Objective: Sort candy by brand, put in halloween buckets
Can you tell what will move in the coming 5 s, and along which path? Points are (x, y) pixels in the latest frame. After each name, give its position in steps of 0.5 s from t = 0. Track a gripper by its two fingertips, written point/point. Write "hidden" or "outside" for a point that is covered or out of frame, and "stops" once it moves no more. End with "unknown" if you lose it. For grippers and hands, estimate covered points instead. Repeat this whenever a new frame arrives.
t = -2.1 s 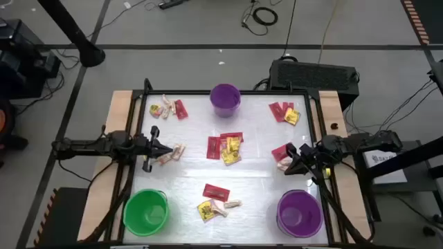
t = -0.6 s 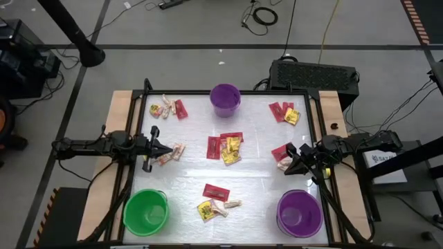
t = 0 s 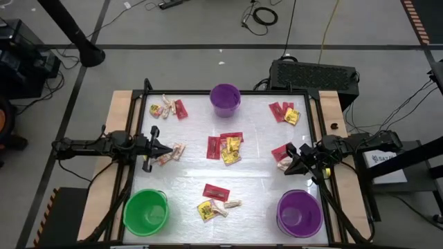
robot's right gripper: (285, 174)/(285, 174) (285, 174)/(285, 174) (285, 174)/(285, 174) (285, 174)/(285, 174) (285, 174)/(285, 174) (285, 174)/(285, 174) (285, 174)/(285, 174) (285, 174)/(285, 174) (276, 148)/(276, 148) (276, 143)/(276, 143) (280, 148)/(280, 148)

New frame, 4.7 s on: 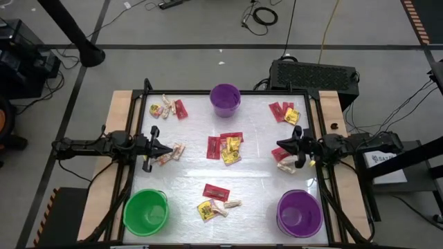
red candy packet: (213, 147) (213, 147) (213, 147) (213, 147) (213, 147) hidden hidden hidden hidden (226, 103) hidden
robot's left gripper: (173, 151)/(173, 151) (173, 146)/(173, 146) (171, 140)/(171, 140) (182, 133)/(182, 134) (209, 144)/(209, 144) (217, 148)/(217, 158) (217, 151)/(216, 161) (215, 156)/(215, 156) (223, 123)/(223, 123) (222, 95)/(222, 95) (222, 93)/(222, 93)
robot's right gripper: (277, 143)/(277, 143) (283, 137)/(283, 137) (269, 133)/(269, 133) (261, 129)/(261, 129) (251, 136)/(251, 136) (255, 148)/(255, 143) (258, 147)/(257, 139) (258, 145)/(257, 138) stops

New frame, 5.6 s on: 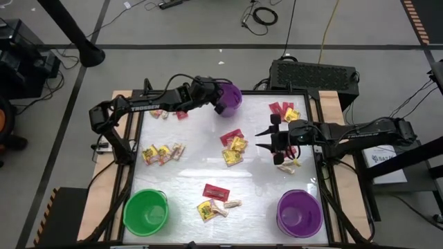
robot's left gripper: (219, 89)/(222, 91) (199, 94)/(204, 99) (188, 110)/(191, 115) (185, 107)/(188, 112) (183, 115)/(186, 120) (179, 113)/(183, 118) (180, 115)/(184, 119) (183, 118)/(183, 118) (186, 111)/(186, 111) (185, 107)/(188, 113) (181, 111)/(184, 117)
robot's right gripper: (256, 144)/(255, 136) (256, 144)/(255, 136) (250, 137)/(252, 130) (249, 136)/(251, 130) (250, 138)/(252, 131) (251, 140)/(253, 133) (252, 141)/(253, 133) (252, 141)/(253, 134) (252, 140)/(253, 134) (251, 139)/(254, 135) (251, 143)/(253, 139)

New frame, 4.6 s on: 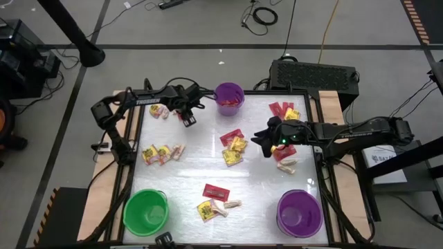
red candy packet: (181, 111) hidden hidden hidden hidden (226, 92) (230, 92) (232, 90) (231, 98) stops
robot's left gripper: (184, 107)/(187, 113) (181, 111)/(184, 117) (182, 117)/(182, 119) (185, 117)/(185, 117) (205, 108)/(205, 108) (226, 99)/(226, 99) (230, 97)/(230, 97) (230, 94)/(231, 95) (227, 91)/(230, 95) (246, 120)/(246, 125) (265, 147)/(264, 154)
robot's right gripper: (251, 139)/(254, 135) (251, 143)/(254, 139) (251, 145)/(254, 141) (251, 144)/(254, 140) (251, 144)/(254, 140) (247, 144)/(250, 140) (247, 137)/(250, 133) (257, 130)/(258, 126) (263, 131)/(264, 128) (268, 144)/(270, 140) (276, 144)/(277, 140)

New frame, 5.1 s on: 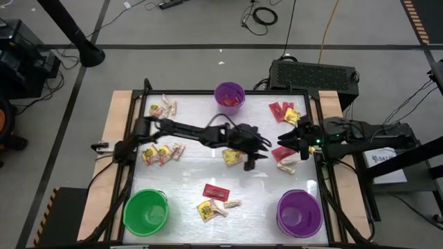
red candy packet: (283, 151) (283, 151) (283, 151) (283, 151) hidden hidden hidden (233, 96) (233, 96) (232, 98) hidden
robot's left gripper: (269, 151)/(269, 158) (282, 152)/(281, 158) (274, 152)/(274, 158) (273, 156)/(273, 156) (262, 147)/(262, 147) (229, 106)/(229, 106) (224, 92)/(224, 92) (223, 90)/(223, 91) (225, 89)/(226, 91) (228, 85)/(229, 92) (265, 107)/(265, 114)
robot's right gripper: (277, 143)/(278, 138) (279, 145)/(279, 141) (279, 145)/(279, 140) (283, 153)/(282, 147) (287, 153)/(286, 147) (286, 147)/(284, 141) (281, 122)/(282, 117) (282, 113)/(282, 111) (280, 115)/(280, 112) (279, 129)/(279, 125) (285, 132)/(287, 128)

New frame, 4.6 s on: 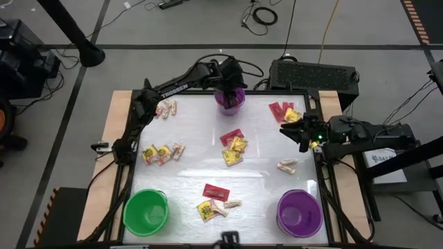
robot's left gripper: (234, 87)/(236, 94) (268, 113)/(268, 120) (276, 110)/(278, 115) (279, 114)/(281, 119) (278, 117)/(280, 122) (277, 119)/(279, 124) (279, 112)/(281, 115) (278, 111)/(280, 113) (271, 110)/(273, 112) (273, 112)/(274, 114) (256, 127)/(257, 129)
robot's right gripper: (280, 130)/(281, 126) (285, 132)/(288, 128) (286, 131)/(289, 127) (286, 131)/(288, 126) (286, 127)/(289, 124) (287, 124)/(289, 121) stops

